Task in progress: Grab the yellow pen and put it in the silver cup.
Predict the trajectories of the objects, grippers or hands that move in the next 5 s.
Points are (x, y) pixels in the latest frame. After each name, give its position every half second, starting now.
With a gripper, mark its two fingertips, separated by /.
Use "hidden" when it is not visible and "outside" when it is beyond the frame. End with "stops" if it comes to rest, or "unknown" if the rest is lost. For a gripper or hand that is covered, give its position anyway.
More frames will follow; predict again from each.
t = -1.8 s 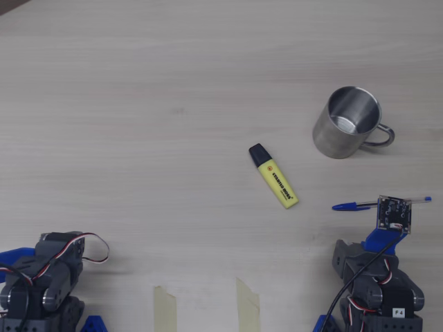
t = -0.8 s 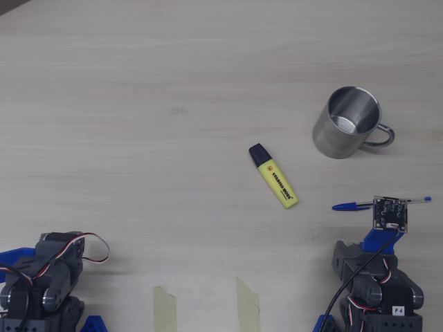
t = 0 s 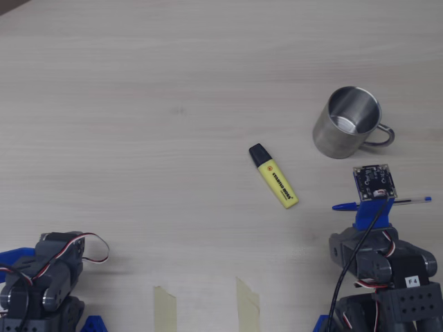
yellow highlighter pen: (274, 176) (274, 176) (274, 176) (274, 176) (274, 176) (274, 176) (274, 176) (274, 176) (276, 173) (280, 167) (280, 162)
gripper: (335, 231)/(346, 218) (329, 209)/(338, 195) (319, 182)/(327, 169) (294, 179)/(300, 165) (280, 192)/(284, 177) (291, 182)/(296, 167) (286, 181)/(290, 167) (278, 181)/(282, 167) (276, 183)/(280, 169) (276, 179)/(280, 166) (276, 177)/(280, 165)

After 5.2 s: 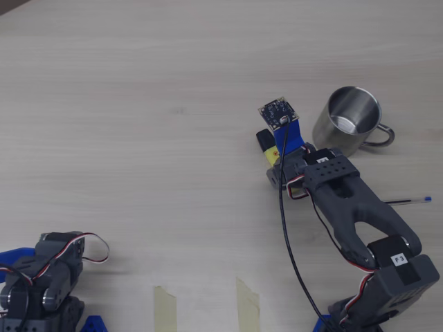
yellow highlighter pen: (280, 162) (284, 172) (286, 153) (302, 119) (322, 83) (345, 64) (374, 66) (393, 68) (400, 74) (413, 81) (429, 85)
gripper: (277, 177)/(280, 168) (281, 182)/(284, 173) (281, 163)/(285, 153) (278, 113)/(283, 104) (305, 79)/(314, 72) (337, 69)/(348, 65) (368, 71)/(380, 67) (379, 73)/(390, 70) (388, 78)/(398, 74) (398, 85)/(409, 81) (421, 91)/(433, 88)

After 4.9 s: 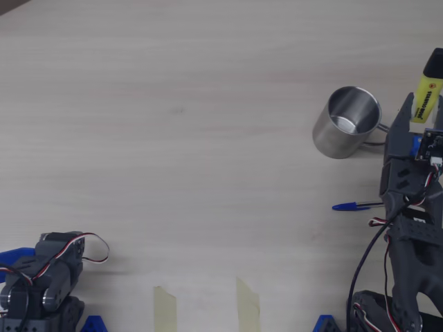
yellow highlighter pen: (432, 85) (415, 87) (399, 88) (379, 88) (372, 93) (367, 95) (366, 93) (362, 96) (358, 108) (354, 121) (352, 129)
gripper: (421, 89)/(432, 86) (420, 98)/(431, 96) (395, 93)/(405, 90) (368, 89)/(378, 85) (361, 99)/(370, 94) (357, 98)/(366, 93) (357, 99)/(365, 94) (352, 98)/(362, 94) (351, 98)/(364, 92) (350, 98)/(367, 90) (348, 97)/(366, 88)

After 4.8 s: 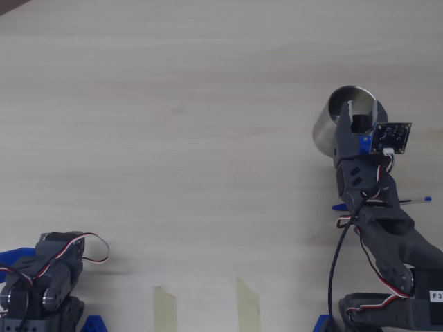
gripper: (350, 98)/(367, 90) (352, 86)/(370, 78) (355, 77)/(363, 74) (360, 91)/(361, 91) (361, 115)/(361, 114) (355, 133)/(355, 133) (353, 151)/(353, 150) (344, 181)/(345, 180) (338, 214)/(338, 214) (334, 241)/(335, 240) (335, 241)/(335, 240)

